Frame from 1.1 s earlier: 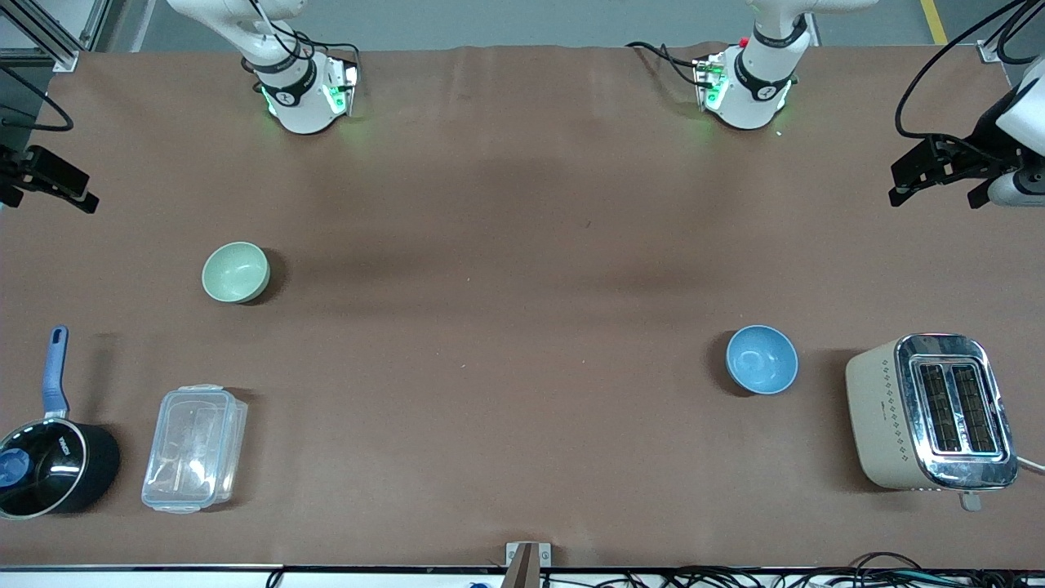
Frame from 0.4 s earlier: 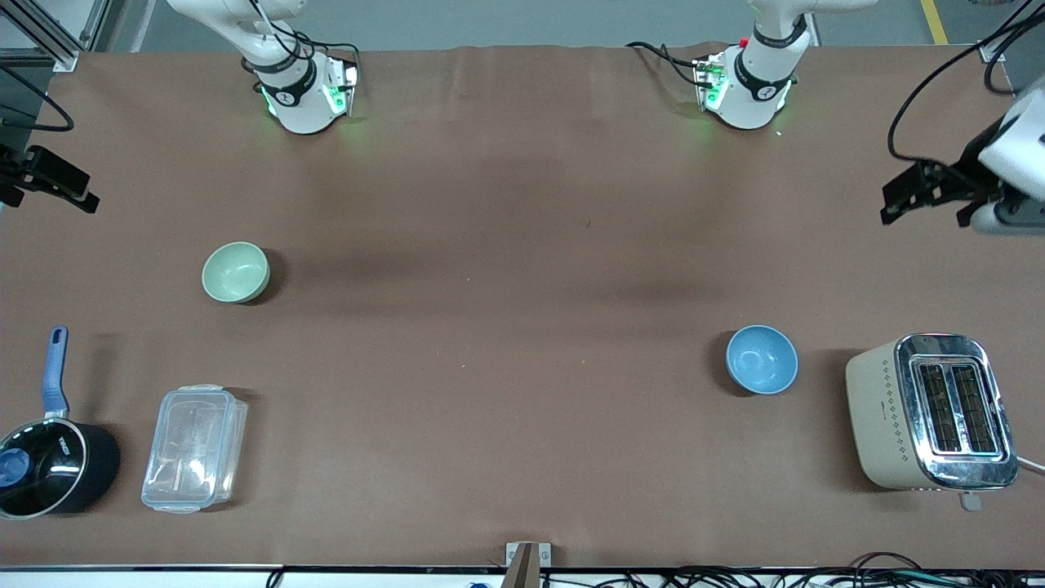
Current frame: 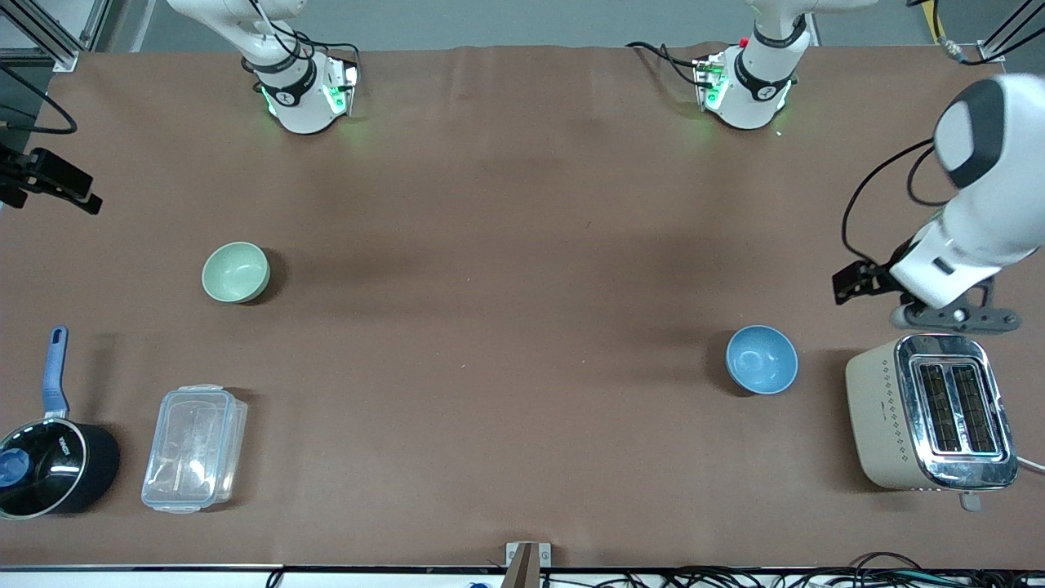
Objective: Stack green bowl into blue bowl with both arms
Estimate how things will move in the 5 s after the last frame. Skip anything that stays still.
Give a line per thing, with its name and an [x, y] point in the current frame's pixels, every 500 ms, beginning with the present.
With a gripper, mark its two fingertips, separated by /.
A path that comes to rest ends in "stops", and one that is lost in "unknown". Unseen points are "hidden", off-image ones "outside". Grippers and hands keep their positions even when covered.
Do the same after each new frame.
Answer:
green bowl: [235, 273] [235, 273] [235, 273] [235, 273] [235, 273] [236, 273] [238, 272] [231, 271] [224, 269] [264, 272] [360, 282]
blue bowl: [761, 359] [761, 359] [761, 359] [761, 358] [755, 356] [710, 350] [617, 332] [567, 317] [516, 301] [489, 292] [489, 292]
robot's left gripper: [840, 299]/[900, 302] [799, 340]/[849, 342] [782, 352]/[819, 354] [786, 355]/[799, 356] [793, 362]/[795, 362] [751, 358]/[753, 358] [626, 325]/[628, 325] [534, 292]/[537, 291] [511, 291]/[522, 290] [556, 343]/[602, 333] [756, 345]/[815, 338]
robot's right gripper: [27, 202]/[96, 208] [50, 230]/[111, 233] [119, 258]/[167, 261] [168, 263]/[208, 267] [192, 268]/[225, 270] [209, 271]/[235, 271] [218, 272]/[221, 272] [203, 276]/[204, 276] [170, 272]/[172, 272] [230, 268]/[232, 268] [354, 276]/[356, 276]

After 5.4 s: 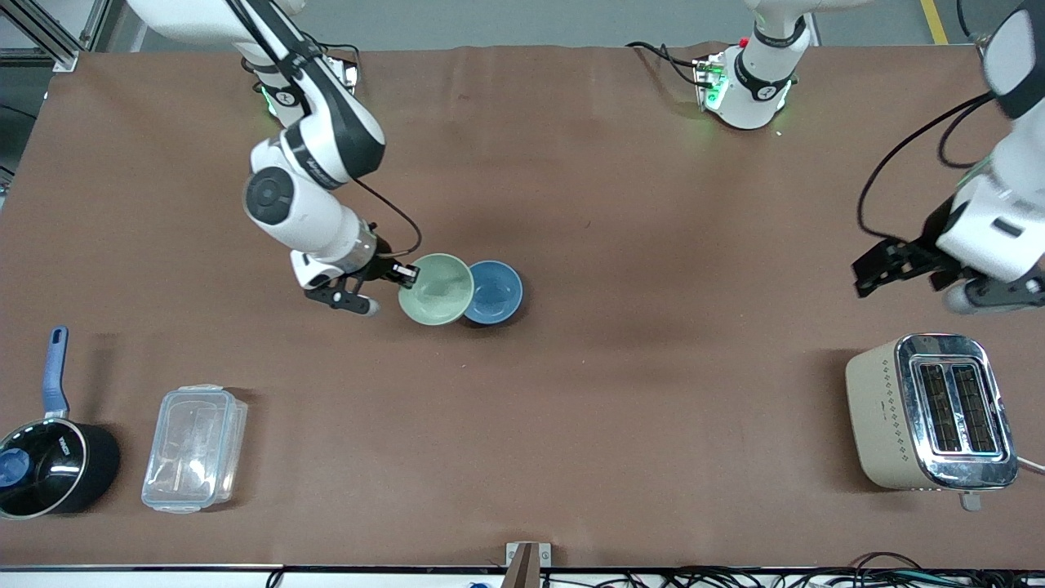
green bowl: [436, 289] [469, 285] [482, 279] [487, 278] [490, 284] stops
robot's left gripper: [860, 292]/[928, 286] [888, 234]/[959, 229] [889, 220]/[960, 217] stops
robot's right gripper: [407, 283]/[409, 283] [442, 282]/[444, 282] [454, 275]/[456, 275] [458, 274]/[461, 274] [462, 280]/[464, 280] [461, 281]/[465, 281] [445, 276]/[471, 281] [336, 267]/[384, 277] [166, 262]/[223, 268] [78, 220]/[142, 223] [51, 221]/[115, 227]

